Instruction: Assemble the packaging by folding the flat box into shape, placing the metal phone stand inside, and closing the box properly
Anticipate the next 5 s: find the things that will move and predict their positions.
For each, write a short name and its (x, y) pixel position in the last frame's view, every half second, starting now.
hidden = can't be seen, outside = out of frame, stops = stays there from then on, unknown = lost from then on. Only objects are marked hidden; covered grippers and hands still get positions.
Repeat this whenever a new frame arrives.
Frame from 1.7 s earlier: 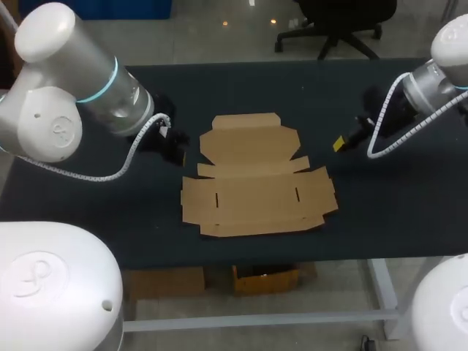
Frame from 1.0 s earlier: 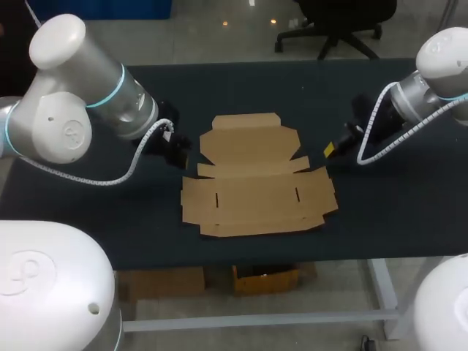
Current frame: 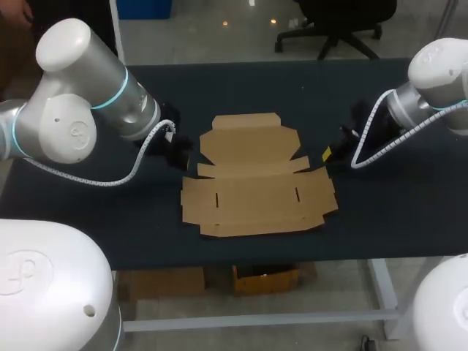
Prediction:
robot's left gripper: (184, 163) (187, 164) (188, 164) (189, 164) (192, 164) (193, 166) (192, 169) (196, 167) (198, 165) (201, 165) (206, 164)
robot's right gripper: (330, 158) (326, 161) (322, 161) (318, 161) (316, 166) (313, 165) (313, 166) (312, 168) (312, 166) (311, 165) (310, 163)

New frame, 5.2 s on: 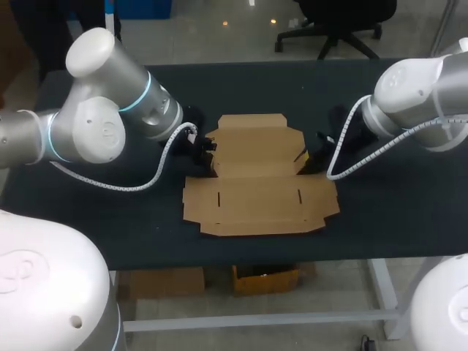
robot's left gripper: (208, 163) (212, 164) (215, 163) (219, 164) (224, 165) (225, 168) (224, 167) (213, 163) (199, 164) (186, 174) (181, 182)
robot's right gripper: (309, 161) (305, 161) (303, 162) (299, 163) (295, 164) (292, 167) (291, 166) (304, 166) (324, 168) (345, 172) (357, 174)

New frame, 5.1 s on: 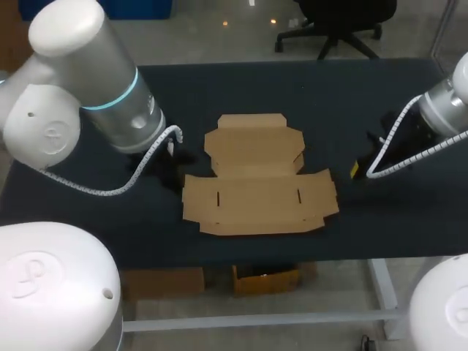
robot's left gripper: (177, 185) (167, 198) (162, 204) (161, 204) (164, 208) (168, 221) (177, 226) (182, 228) (184, 228) (186, 229) (190, 229)
robot's right gripper: (358, 176) (369, 200) (375, 215) (375, 217) (369, 218) (363, 225) (356, 228) (344, 228) (338, 226) (334, 226) (330, 225)

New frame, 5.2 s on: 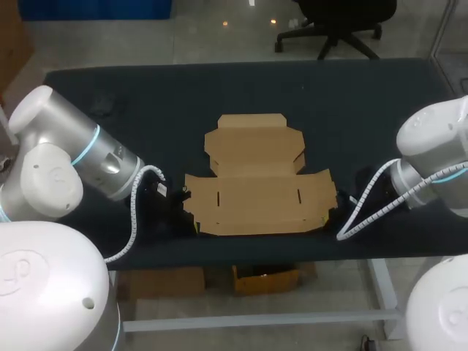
robot's left gripper: (192, 228) (194, 229) (196, 228) (197, 228) (200, 226) (204, 224) (209, 222) (211, 221) (216, 221) (219, 223) (221, 226)
robot's right gripper: (329, 224) (328, 224) (327, 223) (325, 222) (324, 222) (324, 221) (322, 219) (319, 219) (317, 219) (312, 221) (306, 222)

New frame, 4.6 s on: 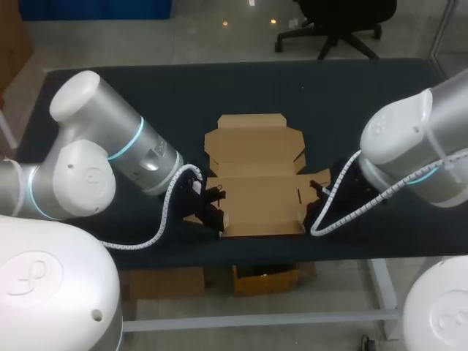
robot's left gripper: (219, 224) (222, 226) (225, 226) (227, 229) (225, 229) (218, 225) (206, 219) (195, 211) (177, 188) (169, 172) (164, 170)
robot's right gripper: (310, 221) (306, 223) (303, 225) (302, 228) (302, 228) (313, 227) (330, 222) (347, 214) (369, 195) (377, 181) (380, 179)

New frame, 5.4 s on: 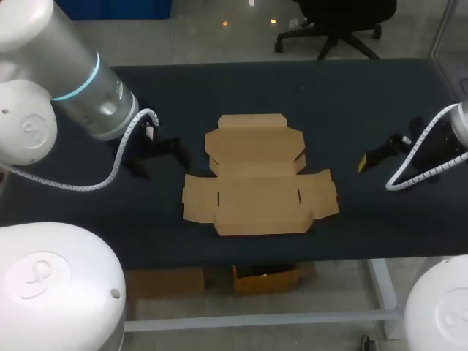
robot's left gripper: (165, 169) (170, 156) (169, 140) (169, 128) (171, 125) (174, 123) (174, 115) (172, 112) (172, 110) stops
robot's right gripper: (380, 179) (371, 163) (357, 147) (346, 142) (339, 141) (327, 138) (317, 137) (308, 140) (302, 141) (294, 140) (296, 132)

